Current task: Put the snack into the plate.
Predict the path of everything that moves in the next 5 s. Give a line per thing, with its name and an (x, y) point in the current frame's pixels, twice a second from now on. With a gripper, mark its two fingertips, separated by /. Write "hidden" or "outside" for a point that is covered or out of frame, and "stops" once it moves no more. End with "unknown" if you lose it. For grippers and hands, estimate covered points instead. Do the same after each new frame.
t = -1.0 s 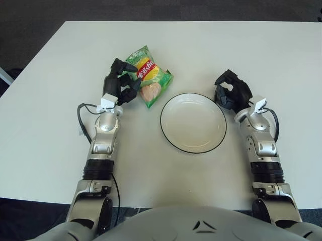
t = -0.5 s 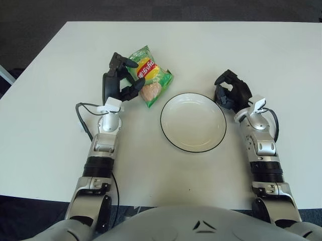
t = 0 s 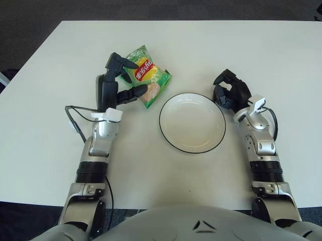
green Lay's chip bag: (146, 75) (146, 75) (143, 76) (157, 76) (153, 72) (148, 69) (146, 65) (151, 60) (164, 67) (181, 80) (190, 92)
left gripper: (147, 87)/(138, 67) (142, 91)/(136, 69) (129, 92)/(149, 51) (152, 96)/(181, 69) (151, 91)/(174, 65) (149, 85)/(167, 61) (146, 80)/(162, 56) (148, 72)/(167, 47) (156, 79)/(181, 58) (166, 92)/(197, 77) (173, 103)/(209, 93)

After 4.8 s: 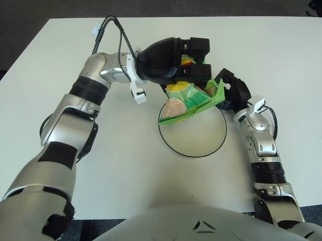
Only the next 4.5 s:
green Lay's chip bag: (188, 87) (194, 98) (192, 103) (190, 107) (188, 100) (185, 114) (185, 114) (189, 113) stops
left gripper: (170, 98)/(205, 88) (177, 109)/(214, 100) (175, 111)/(212, 102) (174, 113)/(216, 103) (178, 99)/(208, 83) (182, 89)/(203, 74) (179, 91)/(199, 80) (160, 80)/(165, 62) (157, 77)/(160, 59) (154, 75)/(156, 56)
right gripper: (215, 87)/(213, 85) (216, 87)/(214, 85) (216, 87)/(213, 84) (216, 87)/(213, 84) (214, 85)/(210, 82) (207, 88)/(205, 83) (209, 86)/(207, 82) (227, 80)/(228, 78) stops

